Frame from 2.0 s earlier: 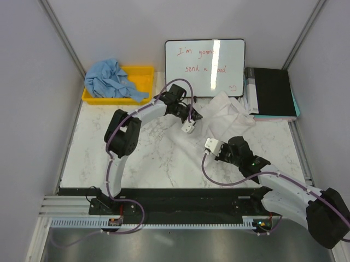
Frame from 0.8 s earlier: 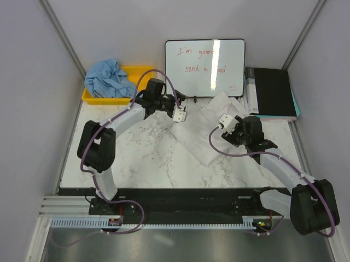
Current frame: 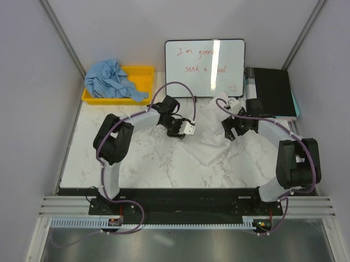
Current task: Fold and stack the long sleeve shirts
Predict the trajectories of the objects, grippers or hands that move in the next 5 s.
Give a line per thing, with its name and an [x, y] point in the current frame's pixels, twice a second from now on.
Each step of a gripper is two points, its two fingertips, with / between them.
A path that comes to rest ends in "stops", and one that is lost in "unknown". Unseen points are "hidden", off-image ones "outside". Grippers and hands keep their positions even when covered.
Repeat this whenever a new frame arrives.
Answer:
white long sleeve shirt: [209, 130] [206, 138] [203, 146] [201, 147] [201, 147] [201, 147] [201, 147] [201, 147] [201, 147] [201, 147] [198, 143]
robot's left gripper: [185, 132]/[183, 139] [177, 154]/[174, 160] [177, 158]/[177, 168] [197, 142]/[202, 151] [206, 136]/[211, 145] [207, 137]/[207, 137] [205, 132]/[205, 132] [203, 135]/[203, 135] [203, 134]/[203, 134] [191, 132]/[197, 142] [178, 156]/[182, 165]
robot's right gripper: [225, 136]/[237, 127] [222, 141]/[230, 132] [225, 146]/[232, 138] [229, 143]/[232, 141] [231, 143]/[234, 141] [232, 143]/[235, 141] [226, 148]/[227, 147] [213, 149]/[213, 149] [212, 134]/[215, 133] [221, 125]/[227, 125] [212, 128]/[217, 126]

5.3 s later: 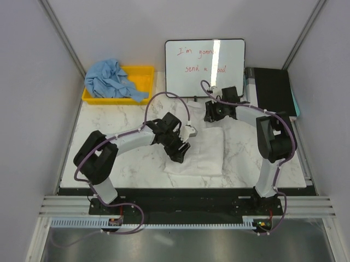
robot's left gripper: [178, 154]/[183, 162] [184, 121]/[189, 130] [184, 99]/[191, 105] [188, 117]/[193, 126] [209, 166]/[204, 182] [218, 169]/[215, 180] [216, 177]/[216, 177] [215, 179]/[214, 183] [220, 156]/[219, 172] [175, 135]/[181, 148] [168, 149]/[175, 154]
robot's right gripper: [205, 119]/[210, 117] [207, 110]/[210, 108] [212, 110]/[217, 107] [221, 114]/[227, 110] [221, 116]/[225, 113] [221, 115]/[224, 113] [221, 110]/[221, 110] [217, 109]/[224, 106] [224, 107]/[224, 107] [208, 115]/[208, 114] [206, 107]/[208, 104]

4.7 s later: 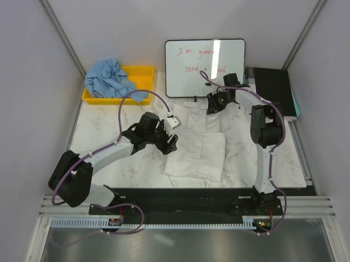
white long sleeve shirt: [196, 142] [196, 142] [196, 142] [195, 139] [195, 138] [195, 138] [196, 137] [196, 136] [196, 136] [196, 136] [193, 148]
robot's left gripper: [170, 139]/[176, 148] [168, 153]/[175, 157] [169, 158]/[172, 159] [167, 164]/[168, 164] [165, 152]/[172, 156] [177, 141]/[182, 143] [172, 136]/[178, 137] [167, 171]/[164, 183] [172, 168]/[169, 179] [172, 170]/[172, 170] [171, 174]/[171, 174]
robot's right gripper: [208, 113]/[210, 112] [199, 110]/[201, 108] [192, 120]/[194, 118] [193, 117]/[195, 115] [193, 109]/[198, 104] [205, 136]/[207, 135] [209, 132]/[213, 131] [222, 173]/[219, 162] [218, 172]/[216, 166] [217, 167]/[217, 167] [221, 165]/[221, 165]

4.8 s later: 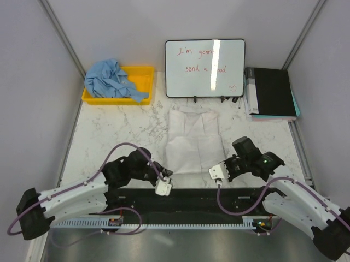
white long sleeve shirt: [194, 141] [192, 160] [189, 157] [187, 163] [188, 168] stops
robot's left gripper: [172, 173]/[172, 173] [168, 158]/[168, 158] [165, 153]/[165, 153] [168, 158]/[167, 161] [182, 145]/[178, 160] [186, 157]/[184, 169] [188, 151]/[186, 164] [187, 156]/[186, 164] [187, 165]/[187, 165] [186, 169]/[186, 169] [186, 150]/[186, 150]
robot's right gripper: [220, 168]/[220, 168] [218, 154]/[218, 154] [205, 143]/[205, 143] [209, 165]/[210, 159] [197, 138]/[200, 134] [184, 140]/[187, 137] [184, 143]/[186, 141] [187, 139]/[190, 138] [191, 146]/[193, 145] [190, 152]/[192, 151] [192, 155]/[193, 154]

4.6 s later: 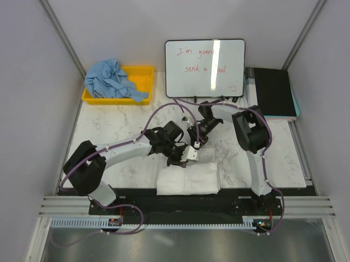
white long sleeve shirt: [188, 172] [186, 169] [185, 167] [185, 163] [186, 160] [186, 158] [186, 158] [186, 158] [187, 157] [191, 155] [195, 145]
robot's left gripper: [185, 167]/[185, 167] [186, 145]/[186, 145] [186, 152]/[186, 152] [186, 154]/[186, 154] [188, 138]/[188, 138] [188, 129]/[187, 136] [169, 117]/[171, 128] [171, 126]/[174, 134] [172, 133]/[172, 134] [175, 131]/[175, 131] [173, 128]/[173, 128]
robot's right gripper: [191, 154]/[193, 153] [192, 155]/[193, 155] [193, 147]/[195, 146] [189, 145]/[190, 143] [189, 147]/[190, 146] [192, 143]/[193, 142] [210, 128]/[214, 123] [214, 146]/[218, 143] [216, 145]/[216, 145] [221, 143]/[221, 143] [217, 128]/[217, 128]

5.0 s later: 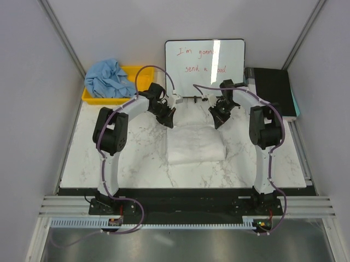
robot's left gripper: [173, 127]/[173, 127] [169, 117]/[177, 122] [185, 155]/[193, 149] [178, 156]/[185, 151] [184, 161]/[189, 159] [184, 148]/[187, 147] [187, 138]/[192, 134] [172, 138]/[177, 132] [187, 126]/[193, 122] [176, 128]/[182, 123] [158, 127]/[164, 141]
robot's right gripper: [217, 128]/[217, 128] [213, 119]/[223, 112] [196, 149]/[204, 153] [202, 148]/[208, 152] [198, 157]/[204, 159] [203, 141]/[208, 143] [198, 129]/[203, 133] [210, 127]/[214, 133] [192, 123]/[198, 127] [204, 123]/[208, 128] [225, 143]/[232, 129]

